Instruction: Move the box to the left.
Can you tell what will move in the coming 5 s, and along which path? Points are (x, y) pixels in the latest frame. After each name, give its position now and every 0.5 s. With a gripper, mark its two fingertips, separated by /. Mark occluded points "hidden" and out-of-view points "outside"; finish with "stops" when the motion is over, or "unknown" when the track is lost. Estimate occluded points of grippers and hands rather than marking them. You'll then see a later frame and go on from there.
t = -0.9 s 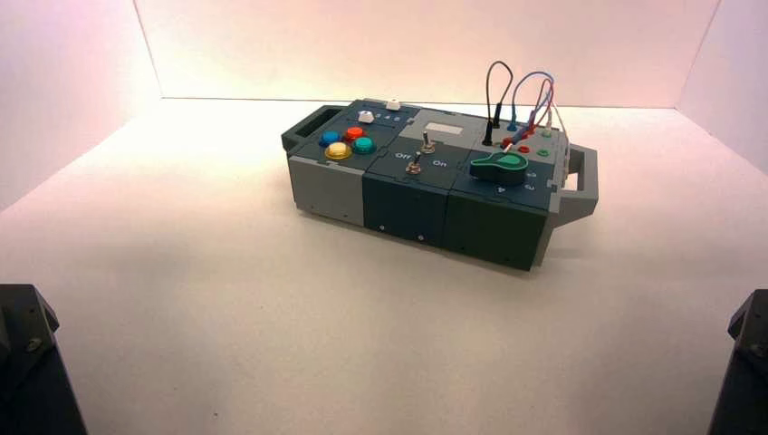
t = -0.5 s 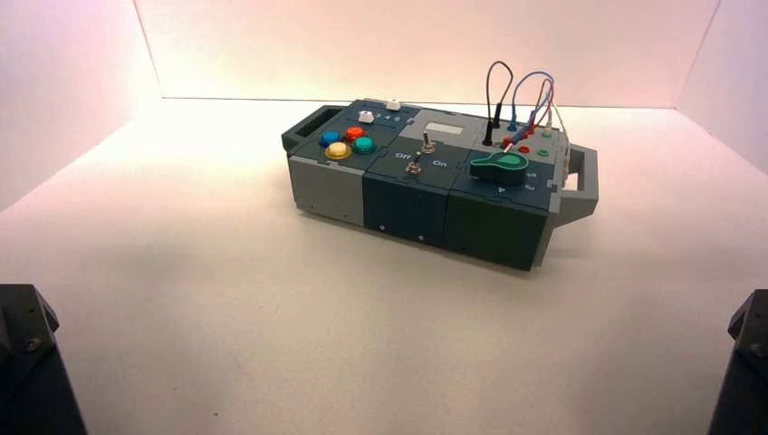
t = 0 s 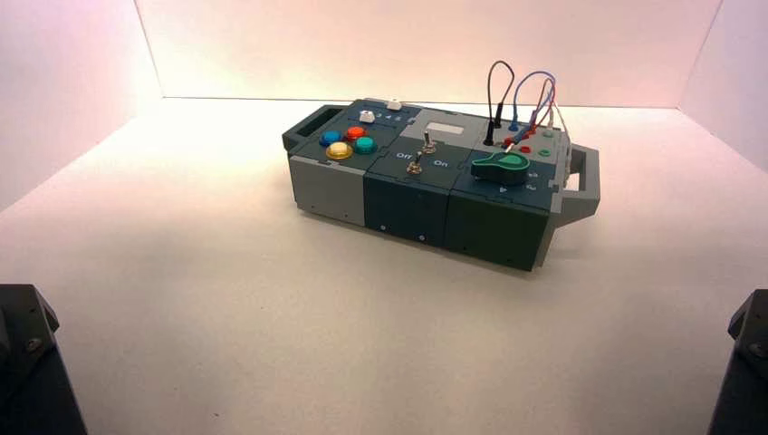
grey and blue control box: (439, 181) (439, 181) (439, 181) (439, 181) (439, 181) (439, 181) (439, 181) (437, 181) (411, 180) (378, 179) (345, 177)
robot's left gripper: outside outside (231, 37)/(231, 37) (271, 66)/(271, 66) (306, 89)/(306, 89) (317, 116)/(317, 116) (317, 121)/(317, 121) (310, 124)/(310, 124) (293, 134)/(293, 134) (262, 134)/(262, 134) (222, 128)/(223, 128)
robot's right gripper: outside (719, 37)/(720, 37) (681, 96)/(681, 96) (656, 136)/(656, 136) (634, 152)/(634, 152) (620, 166)/(620, 166) (613, 163)/(614, 163) (599, 155)/(599, 155) (581, 158)/(581, 158) (541, 155)/(541, 155) (496, 165)/(496, 165)

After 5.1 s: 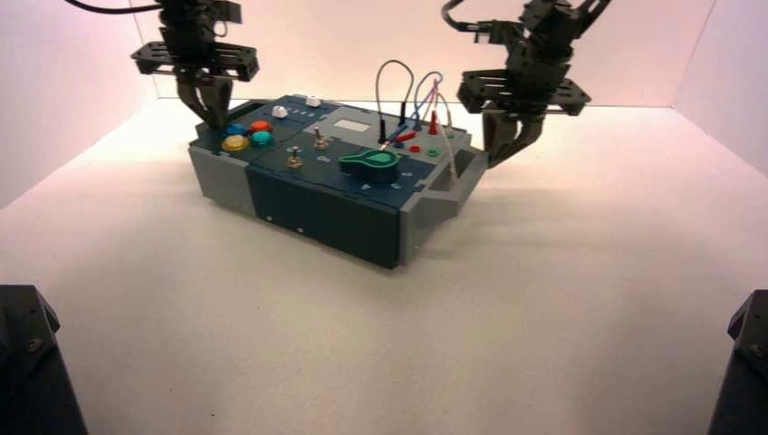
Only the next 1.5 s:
robot's left gripper: (214, 126)/(214, 126) (186, 117)/(186, 117) (171, 70)/(172, 70) (203, 46)/(203, 46)
robot's right gripper: (488, 166)/(488, 166) (474, 164)/(475, 164) (475, 116)/(476, 116) (485, 72)/(486, 72)

